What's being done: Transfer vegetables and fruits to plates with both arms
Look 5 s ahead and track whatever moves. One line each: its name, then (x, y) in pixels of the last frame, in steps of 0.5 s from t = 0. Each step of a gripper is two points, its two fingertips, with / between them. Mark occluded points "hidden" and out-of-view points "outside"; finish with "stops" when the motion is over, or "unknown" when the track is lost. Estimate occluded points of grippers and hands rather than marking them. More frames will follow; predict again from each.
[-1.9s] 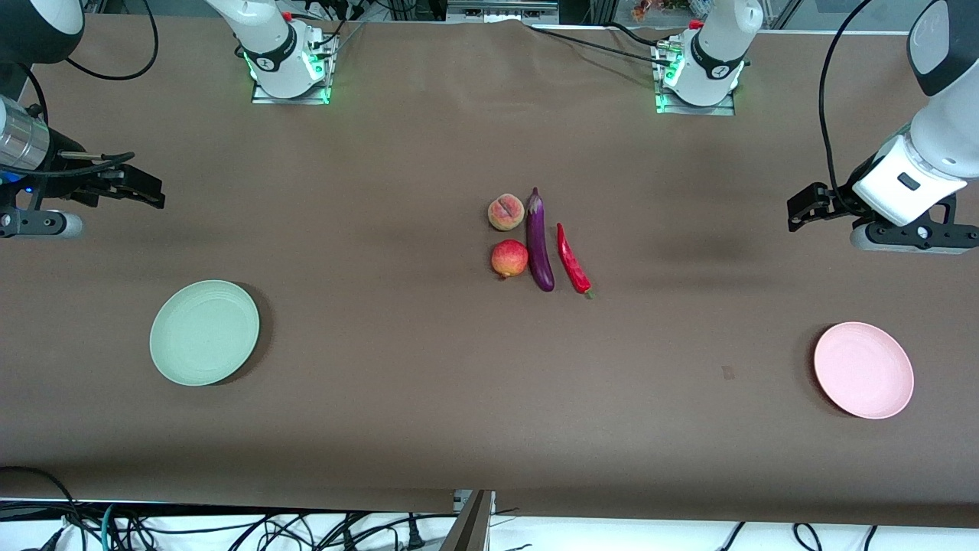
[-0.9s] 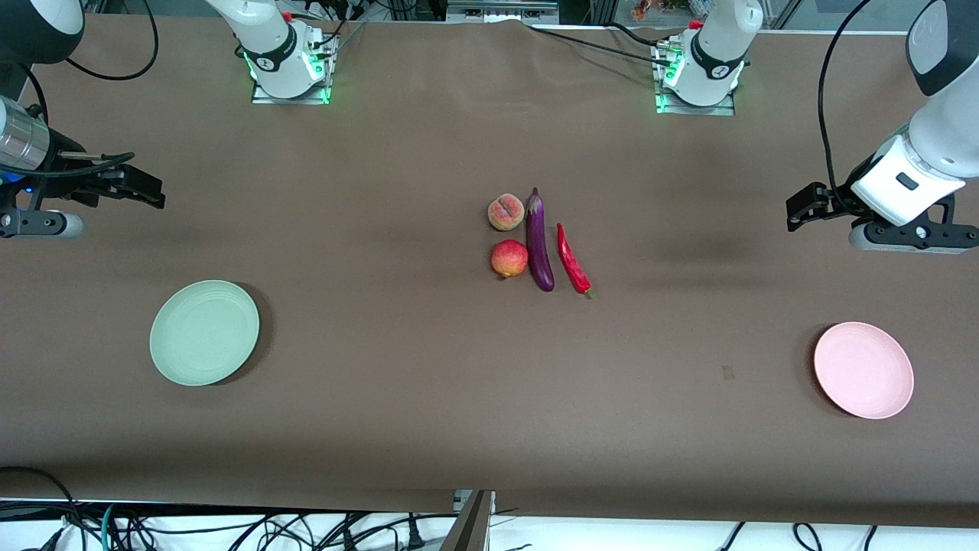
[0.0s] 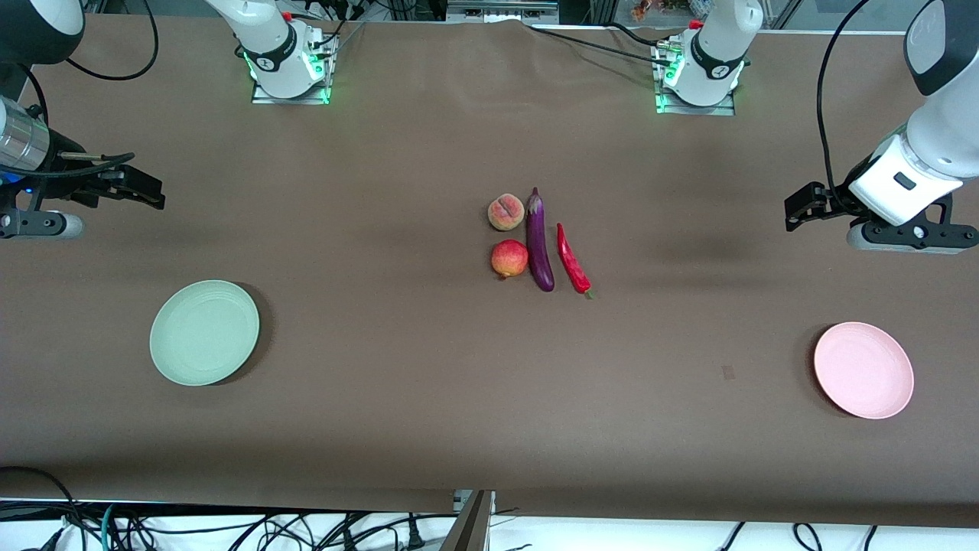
red chili pepper: (574, 260) (574, 260) (574, 260) (574, 260) (574, 260) (575, 260) (596, 258) (691, 266) (811, 286) (856, 322) (864, 365)
robot's left gripper: (789, 225)/(849, 228) (778, 229)/(836, 234) (729, 238)/(783, 238) (606, 258)/(653, 248) (567, 281)/(607, 272) (562, 276)/(588, 271) (575, 273)/(587, 270) (690, 291)/(704, 290) (813, 305)/(829, 307) (846, 341)/(861, 347) (864, 371)/(880, 384)
robot's right gripper: (99, 202)/(160, 204) (98, 206)/(158, 207) (109, 215)/(167, 216) (145, 226)/(202, 224) (222, 252)/(272, 248) (309, 259)/(352, 254) (403, 241)/(446, 236) (474, 220)/(514, 214) (480, 215)/(519, 209) (484, 218)/(522, 212) (488, 220)/(521, 215)

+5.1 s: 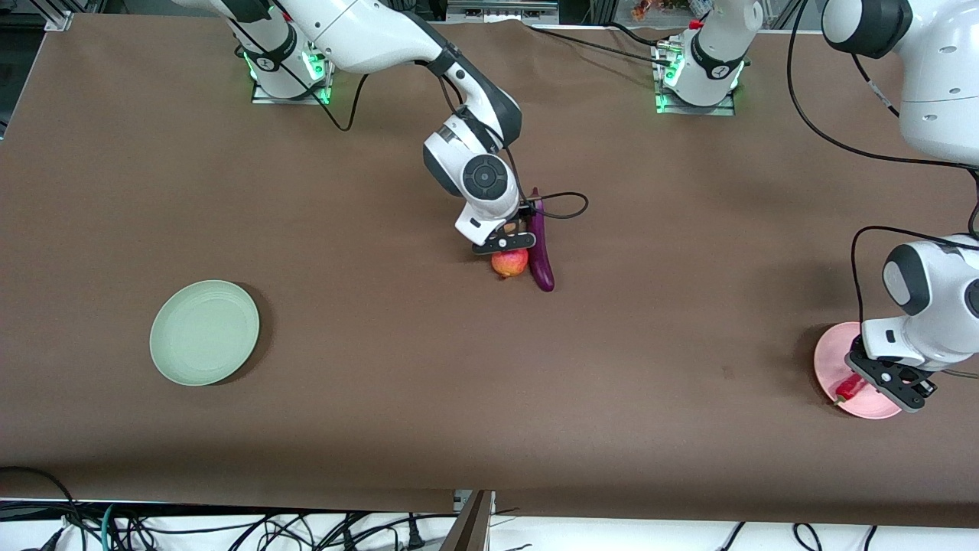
red chili pepper: (866, 375) (879, 394) stops
purple eggplant: (538, 240) (538, 240) (538, 240) (538, 240) (538, 240) (538, 240) (538, 240) (554, 257) (611, 283) (728, 318) (849, 333)
yellow-pink peach: (506, 211) (421, 244) (236, 312) (220, 332) (212, 349) (206, 361) stops
robot's left gripper: (858, 370)/(880, 388) (857, 367)/(900, 400) (828, 339)/(874, 363) (729, 317)/(776, 327) (617, 281)/(661, 284) (538, 235)/(577, 239) (519, 219)/(556, 227) (531, 236)/(549, 242) (601, 275)/(614, 277) (729, 303)/(733, 305) (850, 317)/(855, 320)
robot's right gripper: (488, 221)/(520, 217) (393, 250)/(430, 244) (212, 322)/(248, 308) (170, 350)/(206, 333) (170, 356)/(211, 338) (206, 360)/(248, 346) (312, 328)/(354, 322) (386, 303)/(428, 305) (461, 284)/(500, 289) (486, 272)/(525, 275) (495, 265)/(533, 267)

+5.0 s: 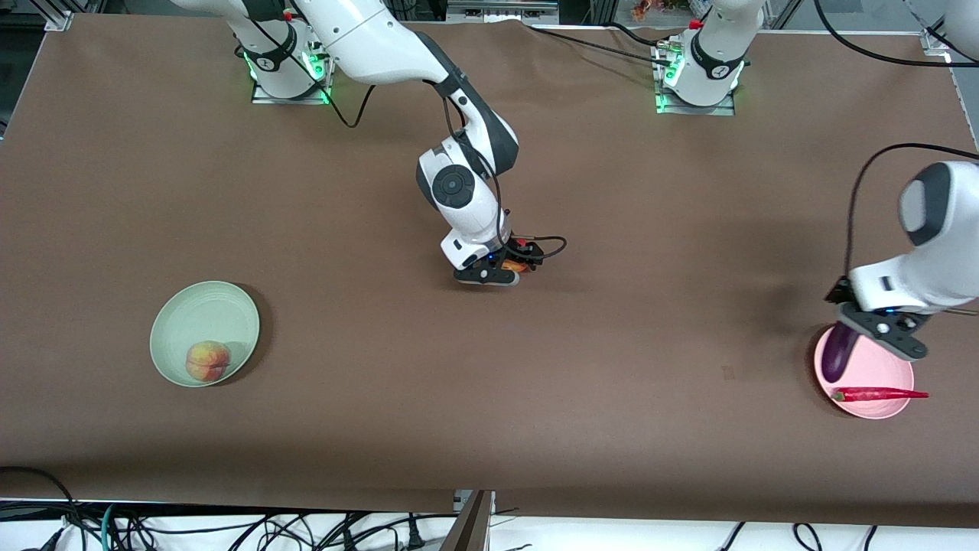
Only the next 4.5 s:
purple eggplant: (846, 332) (874, 352) (869, 366) stops
red pomegranate: (514, 257) (499, 262) (432, 281) (341, 299) (251, 316) (221, 330) stops
robot's left gripper: (844, 316)/(849, 319) (886, 354)/(889, 358) (878, 363)/(884, 373) (877, 348)/(903, 386) (878, 347)/(910, 388) (882, 323)/(925, 360) (847, 280)/(903, 306) (831, 266)/(892, 271) (828, 228)/(887, 227) (819, 207)/(878, 208)
robot's right gripper: (495, 265)/(532, 267) (497, 268)/(528, 269) (392, 303)/(427, 301) (240, 335)/(272, 323) (222, 333)/(254, 320) (202, 343)/(241, 328) (180, 344)/(226, 330) (138, 286)/(191, 276) (102, 218)/(158, 207) (100, 190)/(157, 183)

